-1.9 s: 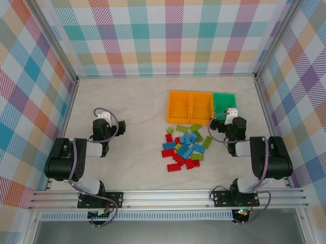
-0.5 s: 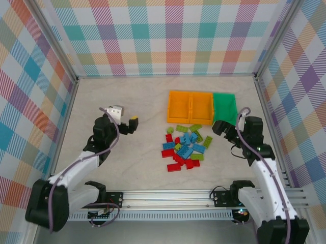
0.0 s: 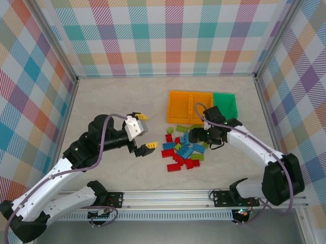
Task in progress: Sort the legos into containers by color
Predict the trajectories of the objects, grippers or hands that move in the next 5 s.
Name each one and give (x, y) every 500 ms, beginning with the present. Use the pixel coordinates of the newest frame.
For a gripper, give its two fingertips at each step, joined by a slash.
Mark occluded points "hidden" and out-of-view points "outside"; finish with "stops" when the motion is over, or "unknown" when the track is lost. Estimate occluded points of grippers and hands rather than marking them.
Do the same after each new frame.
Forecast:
blue lego brick: hidden (193, 138) (194, 138) hidden hidden hidden hidden hidden (222, 110) stops
robot's left gripper: (148, 120)/(157, 142) (152, 145)/(152, 167) (152, 147)/(151, 169) (151, 138)/(154, 160) (145, 127)/(155, 146) (139, 119)/(154, 132) (148, 126)/(163, 126) (164, 129)/(175, 129) (169, 129)/(173, 130) (169, 130)/(171, 130) (177, 102)/(179, 103)
robot's right gripper: (192, 138)/(208, 140) (190, 133)/(198, 132) (191, 133)/(195, 132) (215, 102)/(219, 103) (222, 102)/(226, 103) (218, 95)/(227, 97) (183, 144)/(196, 141) (185, 145)/(200, 142) (188, 143)/(202, 142) (187, 143)/(202, 141) (189, 137)/(204, 136)

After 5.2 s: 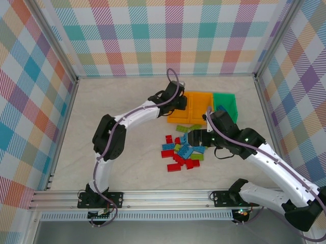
blue lego brick: (187, 138) (187, 138) (187, 138) (187, 138) hidden hidden hidden (220, 110) stops
robot's left gripper: (180, 100)/(183, 100) (175, 97)/(183, 98) (156, 113)/(162, 123) (150, 135)/(153, 154) (151, 135)/(153, 155) (151, 135)/(154, 155) (152, 129)/(157, 151) (150, 126)/(159, 144) (148, 121)/(163, 121) (160, 136)/(171, 133) (162, 139)/(171, 137)
robot's right gripper: (190, 137)/(206, 136) (193, 138)/(210, 137) (186, 139)/(197, 138) (183, 139)/(191, 139) (185, 141)/(191, 140) (188, 137)/(192, 137) (219, 110)/(222, 111) (218, 104)/(225, 106) (185, 123)/(196, 124) (183, 142)/(196, 141) (183, 141)/(197, 140)

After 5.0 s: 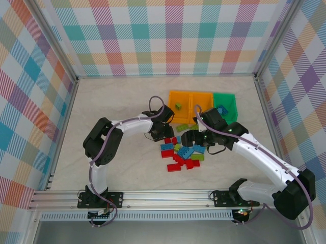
small green lego brick: (178, 106) (178, 106) (178, 106) (178, 106) (178, 106) (178, 106) (178, 106) (178, 106) (181, 104) (183, 103) (184, 102)
red lego brick: (168, 139) (166, 140) (177, 132) (188, 124) (199, 116) hidden hidden hidden hidden hidden hidden
robot's left gripper: (162, 139)/(171, 137) (163, 138)/(169, 137) (187, 107)/(192, 107) (198, 99)/(206, 100) (182, 88)/(193, 92) (148, 114)/(157, 126) (147, 132)/(152, 152) (149, 129)/(154, 150) (146, 128)/(152, 149) (147, 129)/(152, 149) (140, 130)/(145, 151)
robot's right gripper: (183, 141)/(197, 140) (184, 140)/(198, 140) (197, 128)/(213, 129) (201, 129)/(218, 131) (195, 134)/(213, 135) (190, 137)/(205, 135) (195, 137)/(200, 136) (189, 113)/(194, 113) (175, 105)/(182, 105) (177, 108)/(186, 107) (161, 145)/(172, 143)

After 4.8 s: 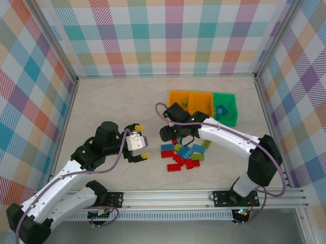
blue lego brick: (167, 147) (167, 147) (167, 147) (166, 147) hidden hidden (220, 104) hidden hidden hidden (220, 104)
robot's left gripper: (143, 130)/(148, 151) (141, 132)/(145, 153) (142, 132)/(146, 154) (142, 132)/(146, 154) (143, 133)/(146, 155) (140, 124)/(149, 143) (140, 123)/(150, 141) (134, 110)/(150, 118) (157, 132)/(172, 127) (169, 138)/(176, 136) (168, 137)/(172, 136)
robot's right gripper: (164, 135)/(173, 132) (162, 147)/(173, 146) (161, 146)/(174, 145) (159, 147)/(171, 145) (163, 143)/(173, 142) (209, 104)/(219, 108) (219, 95)/(231, 103) (198, 110)/(213, 115) (186, 146)/(201, 146) (191, 146)/(207, 147) (189, 145)/(206, 146)

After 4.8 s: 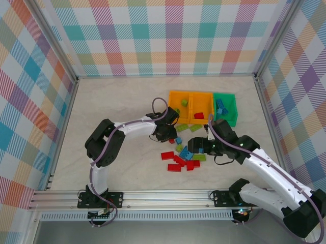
small red lego brick: (172, 140) hidden hidden hidden (200, 104) (200, 104) hidden hidden hidden hidden hidden
long green lego brick: hidden hidden (207, 142) hidden (207, 142) (207, 142) hidden hidden hidden hidden (185, 111)
robot's left gripper: (168, 138)/(173, 137) (172, 128)/(176, 127) (199, 88)/(202, 88) (201, 94)/(210, 96) (192, 104)/(201, 109) (163, 133)/(171, 141) (164, 146)/(167, 167) (154, 135)/(162, 156) (135, 126)/(154, 139) (133, 134)/(152, 134) (148, 152)/(166, 148)
robot's right gripper: (190, 146)/(206, 148) (192, 138)/(209, 140) (198, 132)/(216, 134) (202, 138)/(219, 141) (203, 143)/(221, 149) (199, 140)/(212, 144) (206, 140)/(211, 142) (202, 117)/(207, 117) (179, 100)/(183, 100) (174, 103)/(185, 102) (183, 130)/(194, 128)

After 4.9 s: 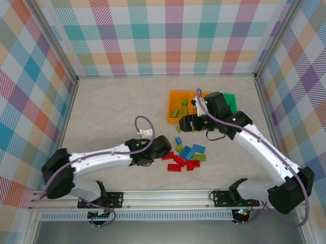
long red lego brick: (168, 156) hidden hidden hidden hidden (199, 111) hidden (199, 107) stops
robot's left gripper: (145, 149)/(163, 146) (156, 155)/(174, 151) (158, 155)/(173, 153) (159, 154)/(169, 153) (186, 113)/(197, 114) (193, 101)/(205, 104) (183, 95)/(199, 98) (149, 106)/(166, 120) (146, 133)/(152, 156) (146, 139)/(150, 161) (147, 142)/(150, 164)
robot's right gripper: (180, 124)/(191, 122) (185, 133)/(197, 131) (186, 133)/(198, 131) (191, 140)/(204, 139) (198, 136)/(214, 134) (204, 131)/(221, 130) (202, 132)/(219, 132) (193, 133)/(207, 137) (189, 126)/(201, 131) (192, 126)/(201, 130) (200, 134)/(205, 136)

